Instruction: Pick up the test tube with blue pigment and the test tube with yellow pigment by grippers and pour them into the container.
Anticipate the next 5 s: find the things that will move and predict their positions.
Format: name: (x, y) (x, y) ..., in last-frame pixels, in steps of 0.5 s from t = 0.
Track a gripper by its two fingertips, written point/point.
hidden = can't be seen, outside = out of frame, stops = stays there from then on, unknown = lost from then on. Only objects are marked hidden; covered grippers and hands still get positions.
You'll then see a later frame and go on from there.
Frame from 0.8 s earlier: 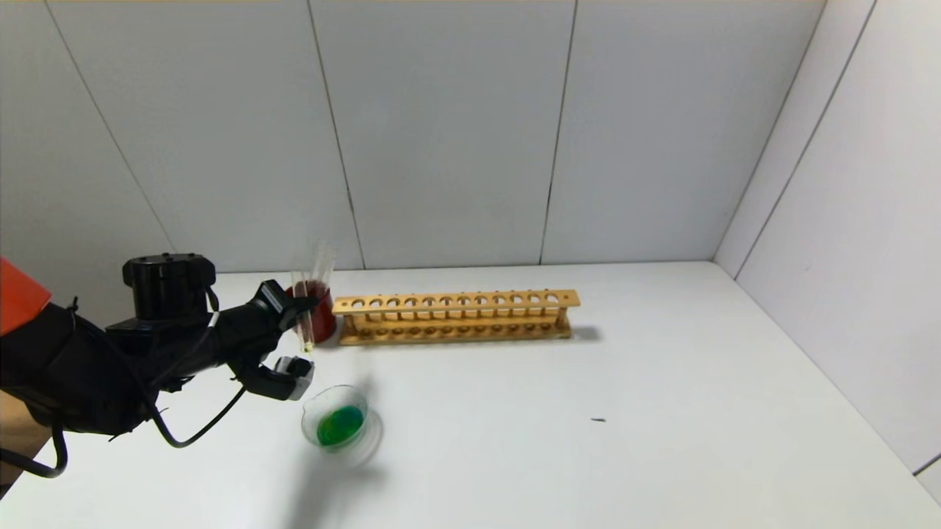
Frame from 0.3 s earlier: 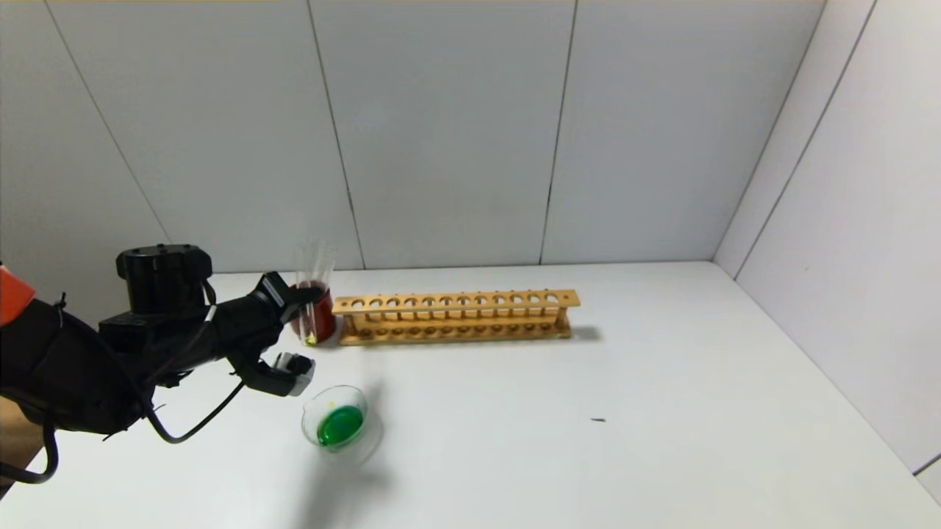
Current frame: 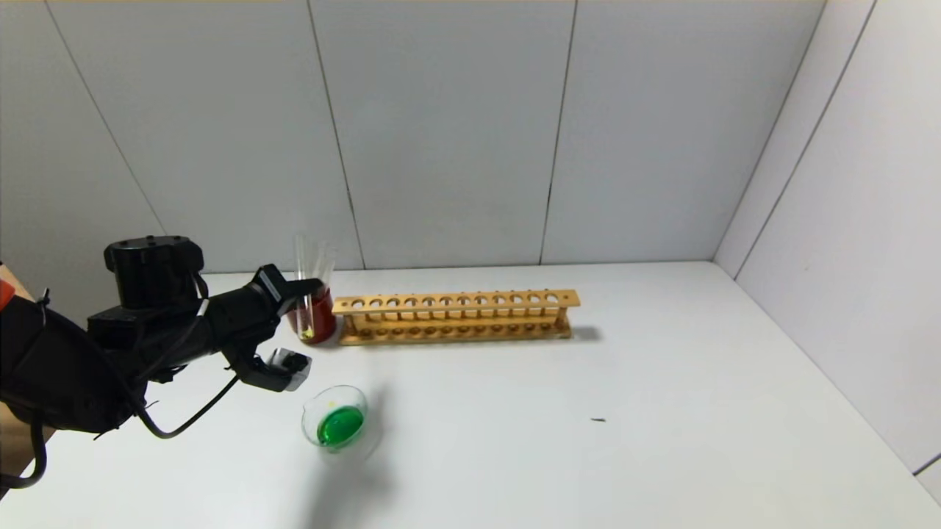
test tube with yellow residue: (303, 287) (295, 285) (258, 242) (232, 216) (237, 233) (252, 251) (268, 264) (281, 275) (294, 285) stops
robot's left gripper: (319, 289)/(314, 296) (311, 286)/(308, 295) (256, 265)/(261, 275) (237, 206)/(248, 207) (240, 227)/(249, 224) (255, 248)/(263, 245) (269, 262)/(277, 259) (281, 266)/(291, 263) (264, 266)/(304, 252) (234, 225)/(291, 214) (99, 168)/(186, 154)

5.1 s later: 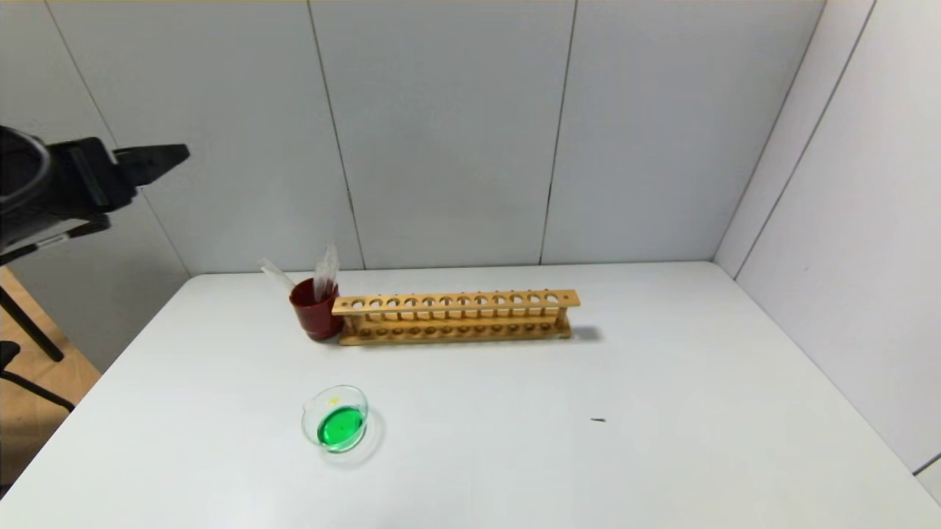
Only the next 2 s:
robot's left gripper: (65, 174)/(159, 158) outside outside outside outside

